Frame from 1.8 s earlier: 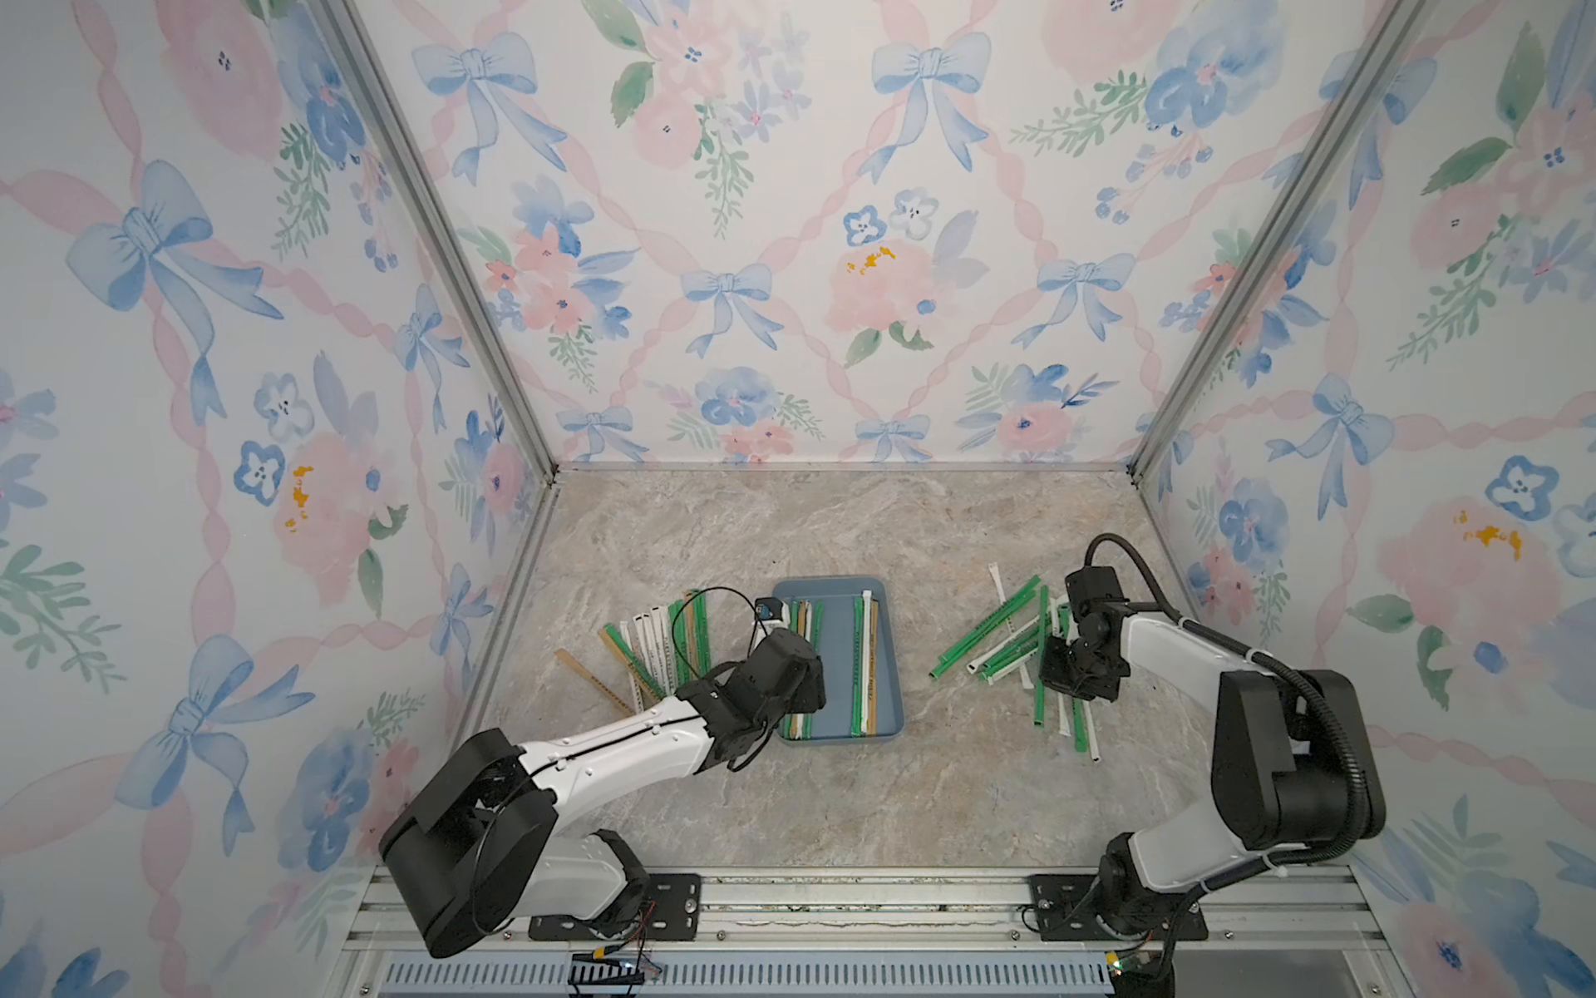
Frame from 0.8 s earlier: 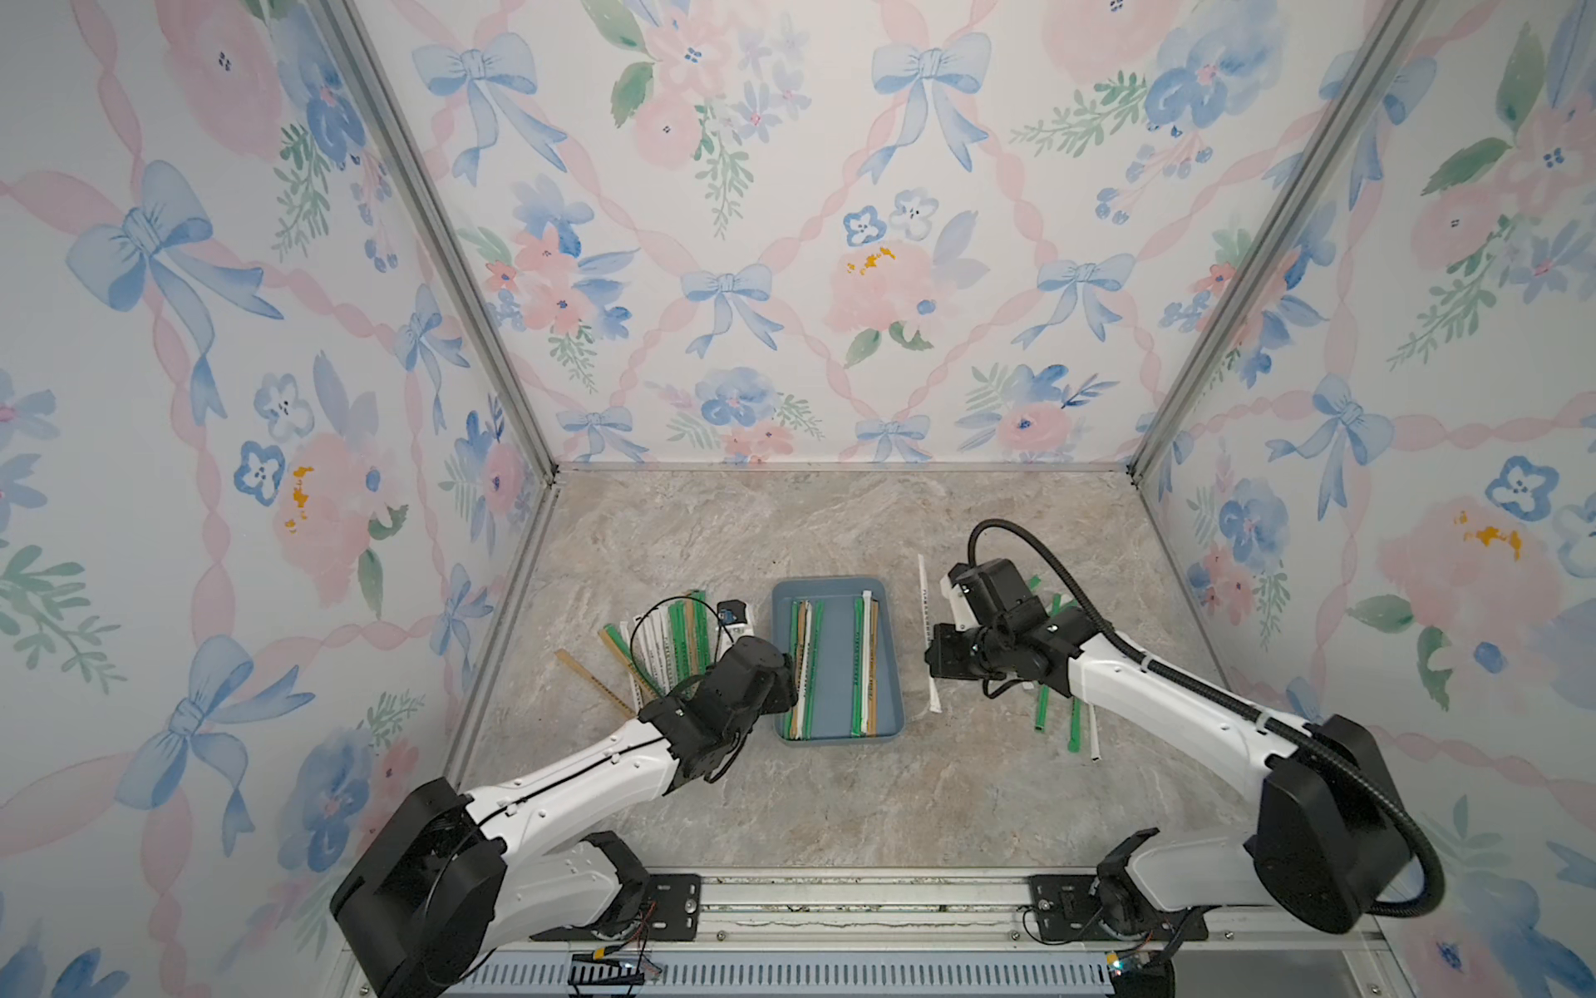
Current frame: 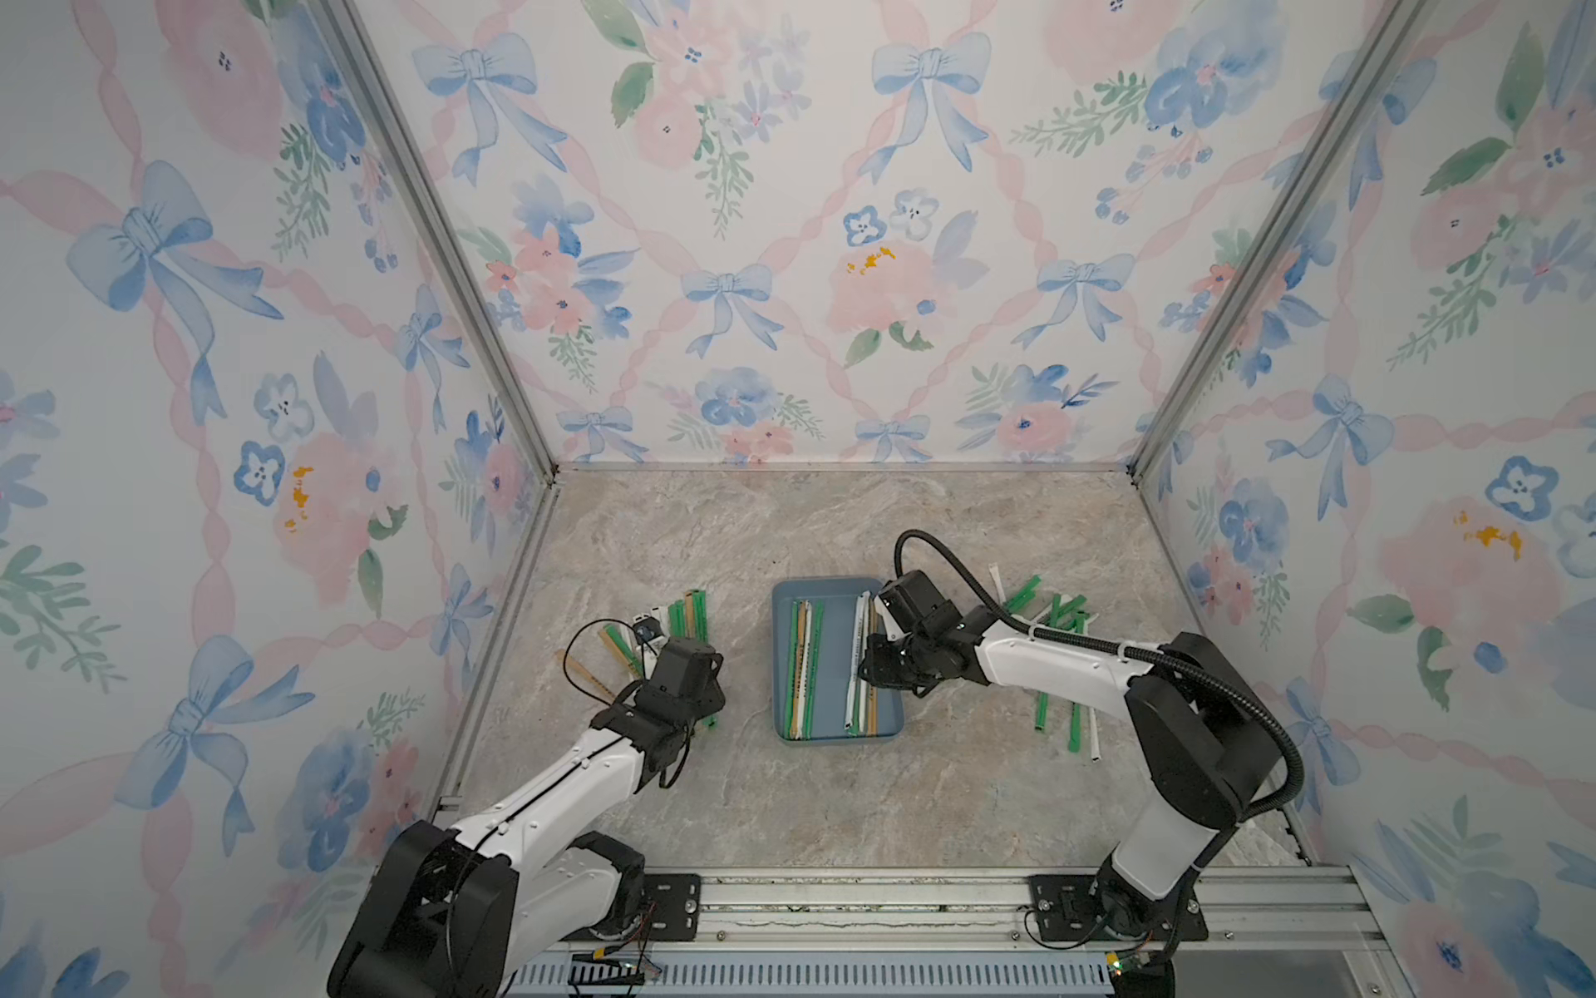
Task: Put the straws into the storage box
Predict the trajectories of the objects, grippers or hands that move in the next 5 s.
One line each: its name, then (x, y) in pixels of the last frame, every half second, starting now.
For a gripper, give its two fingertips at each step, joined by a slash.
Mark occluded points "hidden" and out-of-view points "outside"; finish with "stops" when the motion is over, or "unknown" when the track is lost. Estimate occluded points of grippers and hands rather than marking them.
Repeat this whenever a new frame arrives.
brown wrapped straw: (638, 679) (643, 679) (647, 679) (648, 679) (652, 677) (656, 676) (663, 675) (684, 669) stops
robot's left gripper: (673, 691)/(708, 675) (657, 692)/(683, 678) (652, 697)/(672, 685) (657, 692)/(670, 684) (658, 691)/(671, 683) (660, 693)/(670, 687) (665, 690)/(670, 687) (687, 689)/(693, 687) stops

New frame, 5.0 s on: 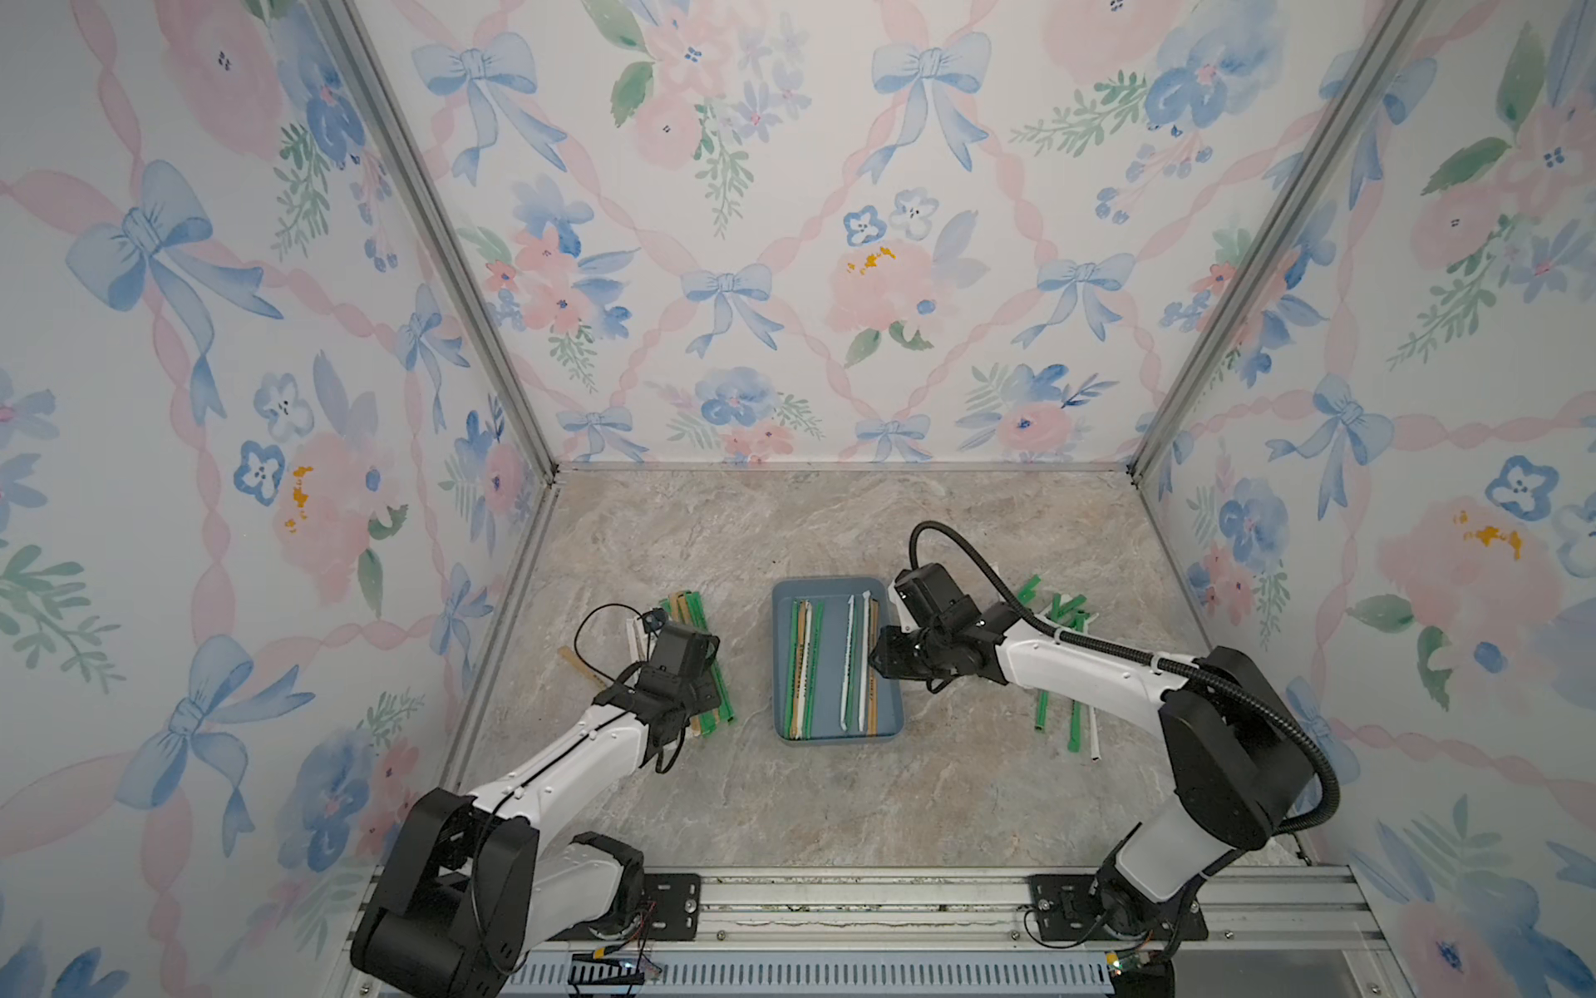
brown wrapped straw: (693, 664) (773, 653) (806, 654) (807, 663) stops
green wrapped straw: (1075, 681) (1075, 681) (1075, 681) (1075, 681) (1075, 681) (1075, 681) (1075, 680) (1064, 667) (1024, 627) (940, 631) (855, 650)
robot's left gripper: (688, 685)/(694, 683) (764, 659)/(767, 658) (808, 685)/(822, 684) (777, 665)/(816, 662) (751, 667)/(813, 664) (748, 671)/(810, 668) (743, 673)/(804, 670) (742, 673)/(803, 669) (719, 664)/(778, 656) (669, 671)/(722, 651) (643, 686)/(681, 666)
robot's right gripper: (871, 660)/(887, 661) (892, 650)/(908, 652) (894, 654)/(911, 656) (938, 639)/(959, 643) (1062, 661)/(1087, 674) (1067, 685)/(1083, 693) (1067, 689)/(1077, 694) (1060, 687)/(1061, 687) (1037, 632)/(1038, 632) (886, 653)/(887, 653) (857, 663)/(859, 663)

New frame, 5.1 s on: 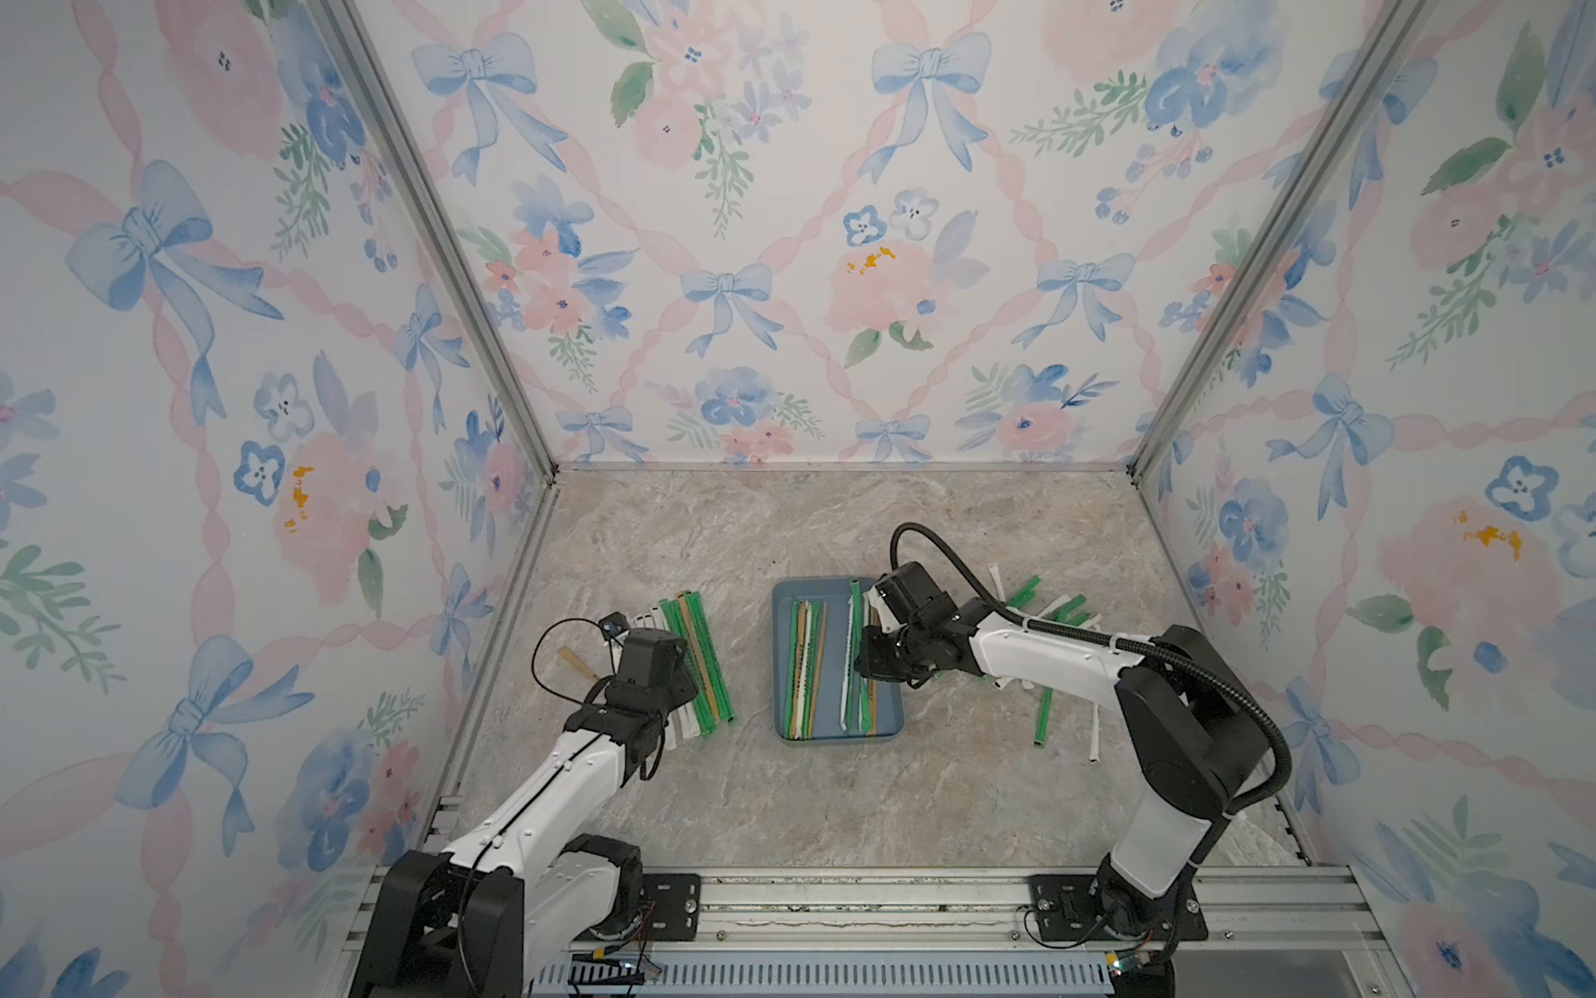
white wrapped straw: (641, 686) (644, 686) (646, 686) (649, 685) (652, 684) (676, 657) (751, 654) (809, 667) (821, 669) stops
robot's left gripper: (642, 686)/(679, 666) (631, 687)/(655, 672) (626, 695)/(642, 686) (631, 697)/(646, 688) (640, 690)/(642, 689) (651, 654)/(652, 653) (770, 655)/(772, 655) (807, 666)/(813, 665) (801, 667)/(825, 664) stops
robot's right gripper: (855, 667)/(859, 667) (851, 671)/(867, 673) (852, 669)/(869, 671) (855, 663)/(871, 665) (863, 655)/(879, 658) (875, 644)/(893, 647) (952, 638)/(970, 643) (1006, 654)/(1027, 661) (1060, 659)/(1081, 669) (1045, 680)/(1065, 689) (1049, 684)/(1053, 686)

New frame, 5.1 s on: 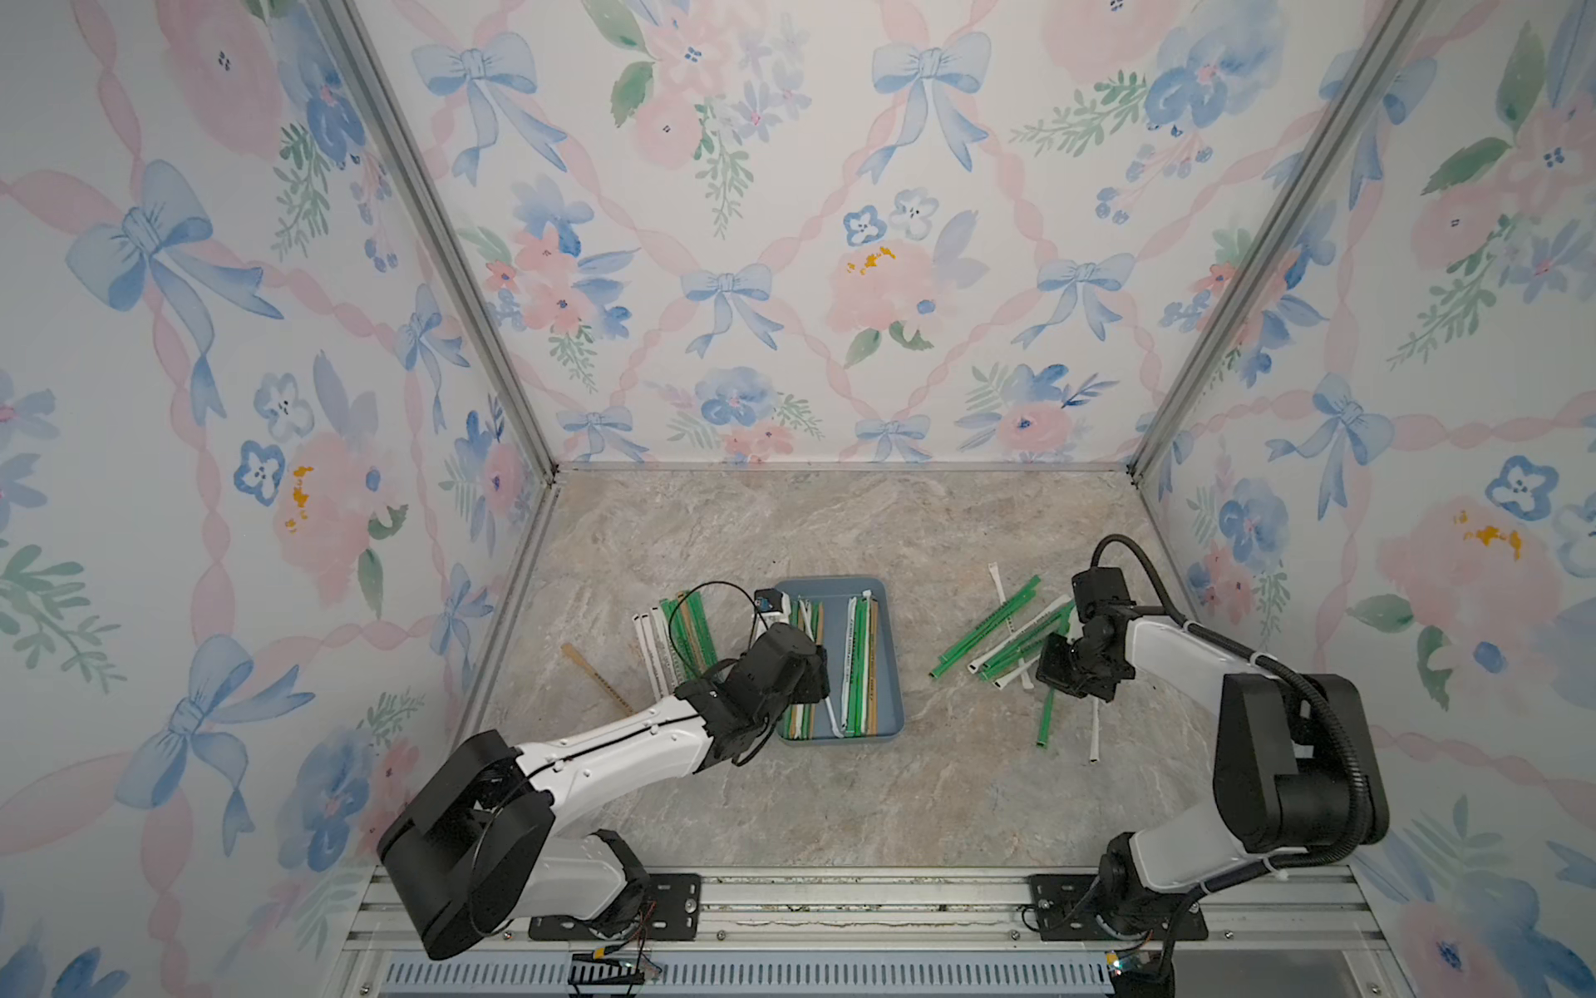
green wrapped straw: (1052, 676) (975, 618) (845, 642) (838, 660) stops
brown wrapped straw: (611, 691) (611, 691) (611, 691) (611, 691) (611, 691) (614, 690) (630, 687) (642, 684) (689, 640) (780, 649) (804, 660)
robot's left gripper: (783, 658)/(825, 655) (714, 658)/(760, 648) (658, 683)/(707, 662) (624, 711)/(667, 682) (622, 714)/(655, 689) (624, 719)/(647, 702) (632, 702)/(642, 695) (639, 694)/(640, 693) (682, 656)/(683, 655) (785, 660)/(786, 660) (793, 675)/(813, 672)
robot's right gripper: (1051, 683)/(1051, 684) (979, 624)/(979, 624) (847, 646)/(847, 646) (829, 661)/(835, 662) (832, 660)/(844, 663) (843, 655)/(856, 658) (864, 641)/(877, 644) (890, 635)/(903, 640) (914, 632)/(928, 637) (970, 633)/(985, 639) (1027, 641)/(1045, 649)

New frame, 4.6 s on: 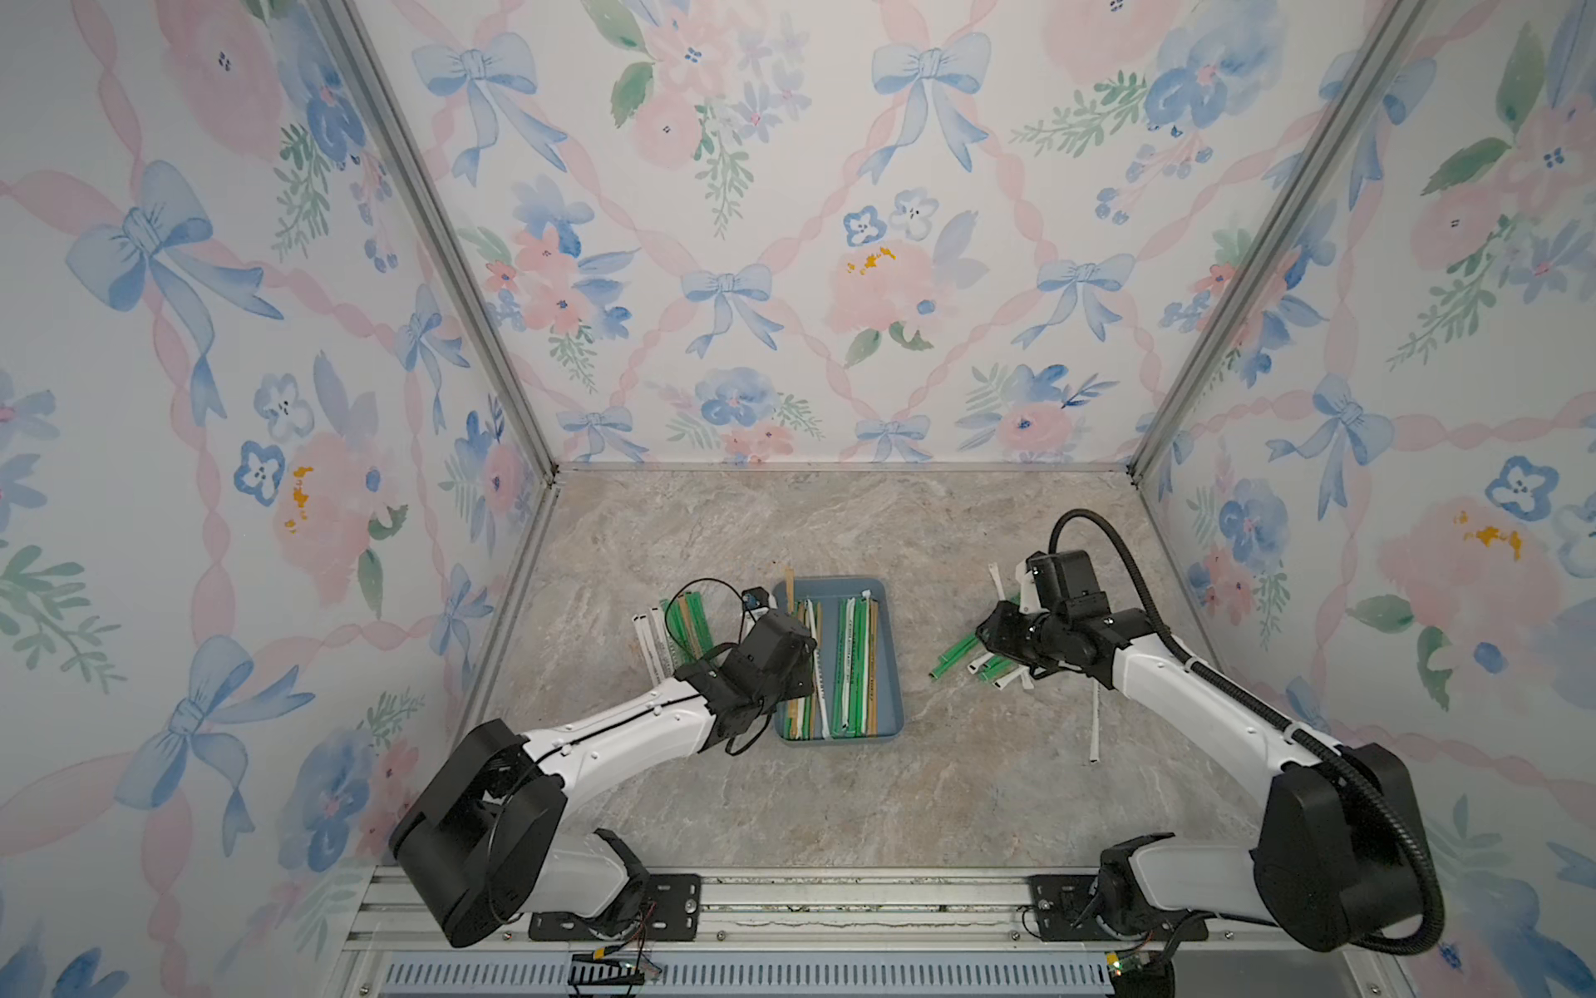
white wrapped straw: (1095, 691) (1095, 691) (1094, 691) (1093, 688) (1091, 686) (1041, 673) (932, 640) (856, 643) (837, 660) stops
robot's left gripper: (792, 663)/(794, 663) (792, 674)/(818, 671) (782, 668)/(841, 667) (780, 664)/(842, 666) (778, 663)/(841, 665) (776, 663)/(839, 664) (771, 661)/(834, 660) (725, 670)/(784, 659) (695, 677)/(740, 662) (694, 679)/(717, 669) (694, 687)/(707, 682)
robot's right gripper: (979, 632)/(994, 638) (1034, 642)/(1052, 650) (1086, 661)/(1106, 674) (1094, 684)/(1111, 696) (1090, 686)/(1094, 688) (1076, 671)/(1076, 671) (953, 612)/(954, 612) (847, 644)/(851, 645) (836, 650)/(848, 654) (835, 642)/(851, 647) (842, 639)/(859, 644)

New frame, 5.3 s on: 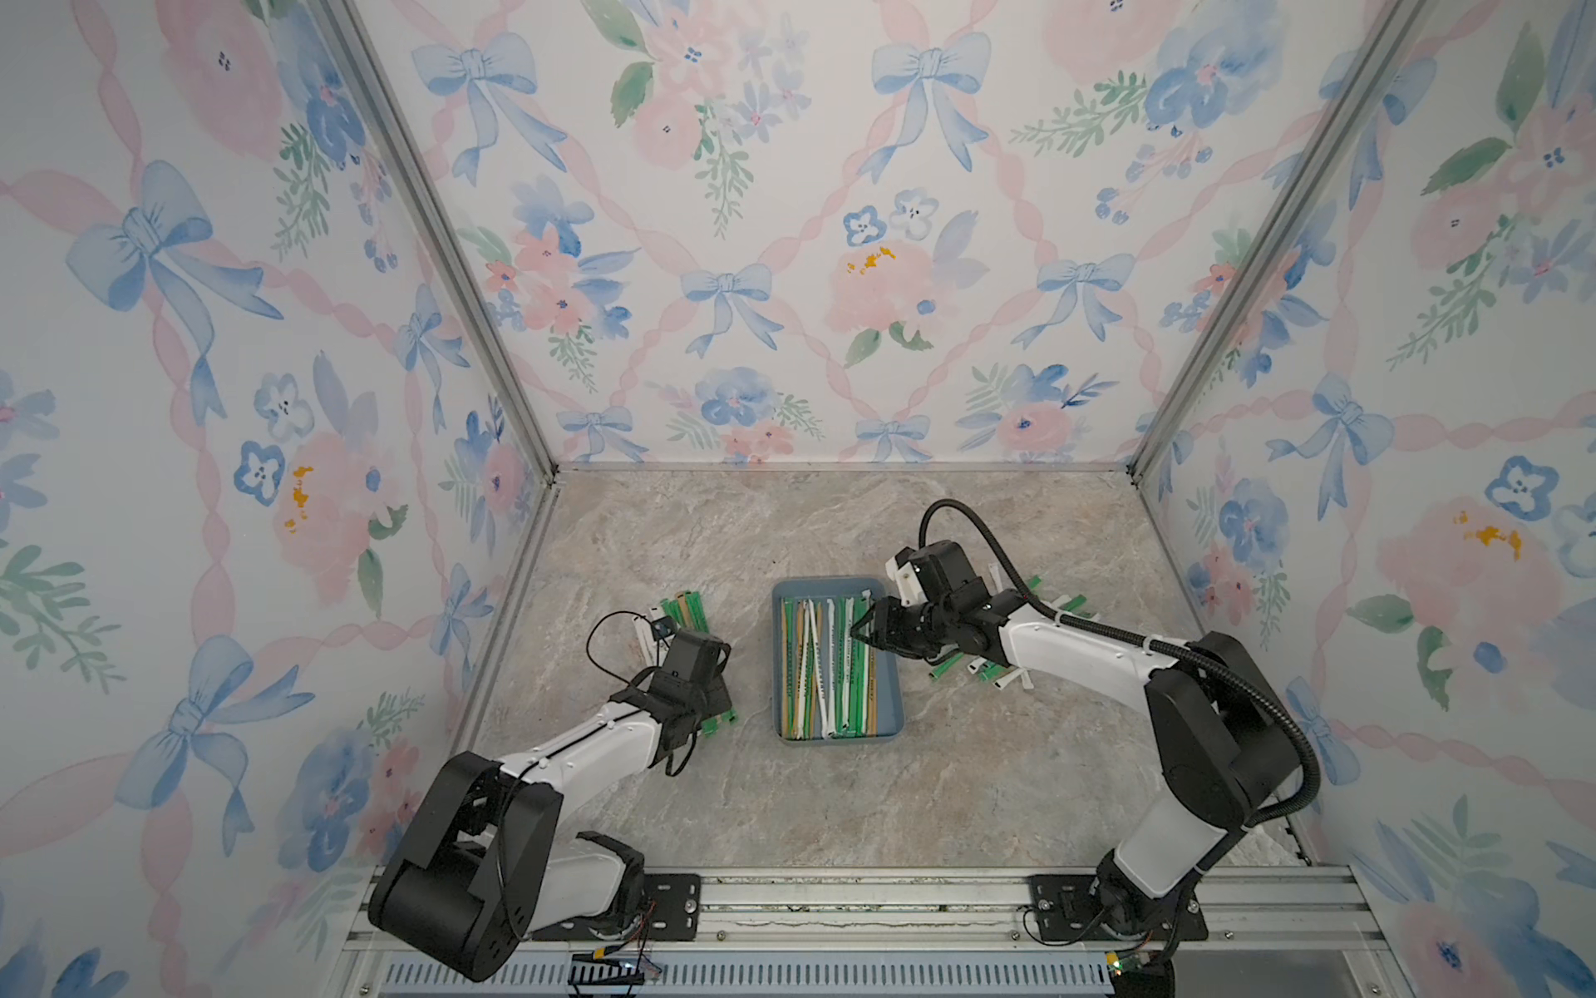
green wrapped straw: (713, 656) (723, 656) (723, 654) (765, 628) (798, 666) stops
white wrapped straw: (1047, 651) (1047, 651) (1047, 651) (1047, 651) (1047, 651) (1047, 651) (1047, 651) (1047, 651) (1049, 649) (1050, 646) (976, 627)
robot's left gripper: (697, 691)/(706, 688) (700, 690)/(703, 689) (705, 680)/(706, 680) (761, 660)/(762, 659) (798, 672)/(805, 671) (783, 666)/(816, 664) (773, 668)/(813, 665) stops
robot's right gripper: (853, 631)/(871, 637) (908, 621)/(926, 630) (933, 620)/(951, 629) (944, 623)/(962, 632) (952, 629)/(972, 639) (987, 636)/(1011, 645) (1029, 653)/(1052, 664) (1033, 662)/(1053, 673) (1037, 660)/(1050, 668) (1042, 666)/(1047, 669) (1026, 636)/(1030, 638)

